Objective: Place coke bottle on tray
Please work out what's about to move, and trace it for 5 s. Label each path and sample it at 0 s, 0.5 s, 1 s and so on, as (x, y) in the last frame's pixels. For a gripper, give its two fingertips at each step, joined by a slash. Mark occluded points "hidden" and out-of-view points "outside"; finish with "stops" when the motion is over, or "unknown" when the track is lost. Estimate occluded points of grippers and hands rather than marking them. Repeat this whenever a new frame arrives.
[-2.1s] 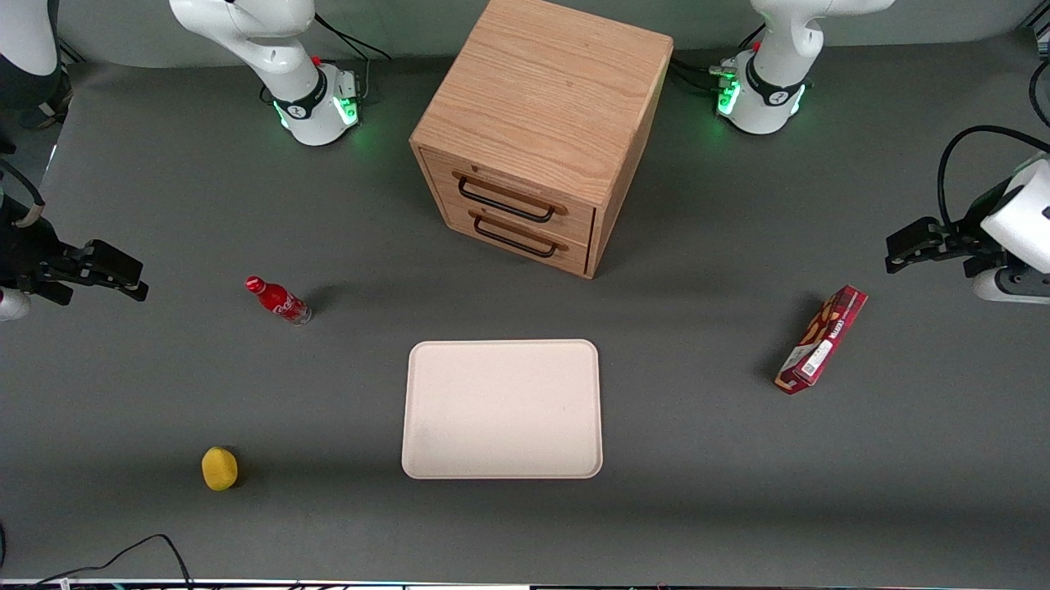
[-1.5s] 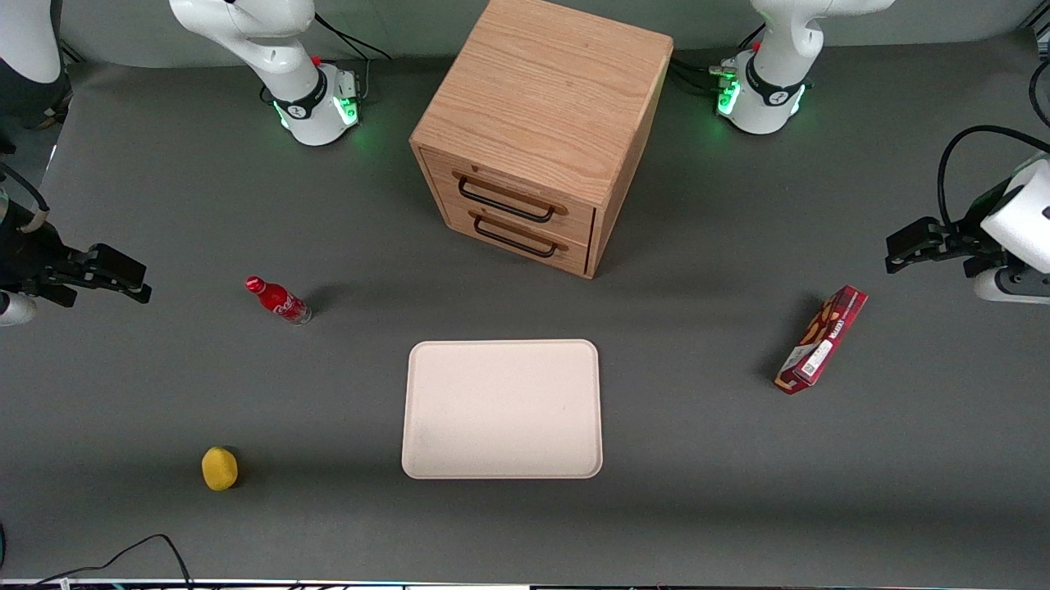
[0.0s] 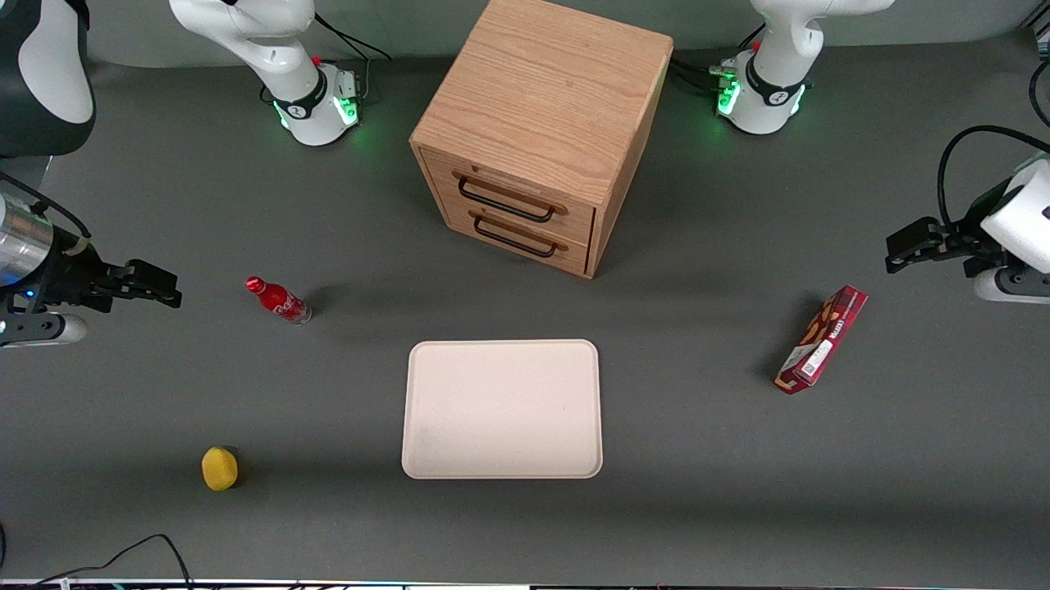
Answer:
red coke bottle: (281, 302) (281, 302) (281, 302) (281, 302) (281, 302) (281, 302) (281, 302) (295, 316) (333, 345) (398, 393) (412, 421)
gripper: (115, 306)/(178, 302) (163, 324)/(220, 319) (210, 319)/(260, 315) (232, 300)/(277, 296) (226, 295)/(265, 291) (244, 295)/(270, 292) (252, 294)/(267, 293) (260, 299)/(275, 297) (295, 349)/(312, 348) (375, 388)/(392, 389) (385, 413)/(402, 414)

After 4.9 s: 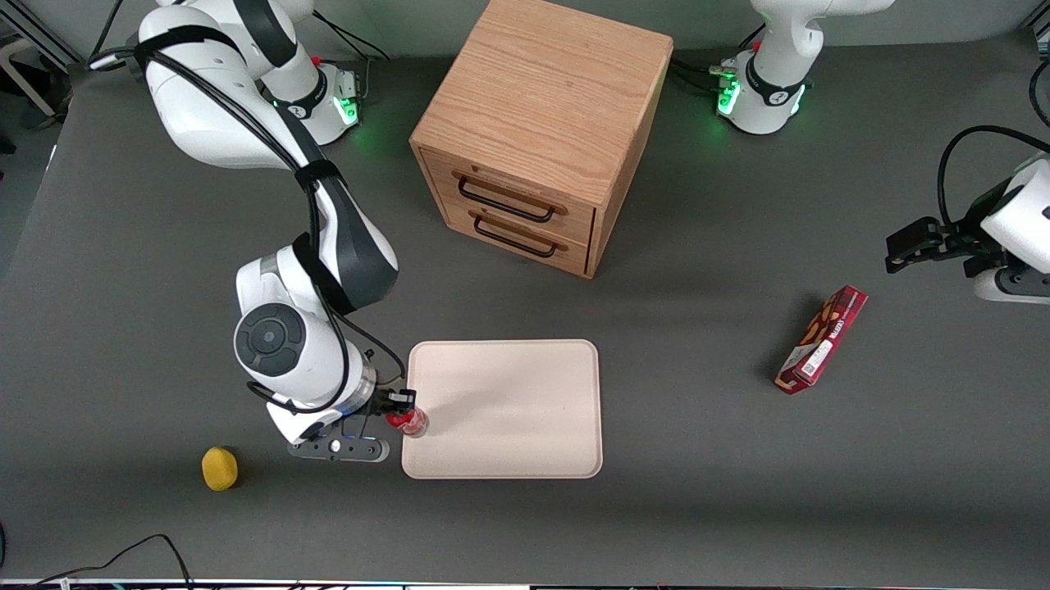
red coke bottle: (409, 420) (432, 428) stops
gripper: (382, 410)/(400, 411) (411, 418)/(427, 419) (406, 420)/(427, 422) (381, 414)/(434, 417) (269, 385)/(328, 389) (172, 332)/(233, 334) (128, 308)/(187, 307) (138, 306)/(196, 305) (137, 306)/(195, 305) (126, 306)/(187, 302) (100, 304)/(165, 301)

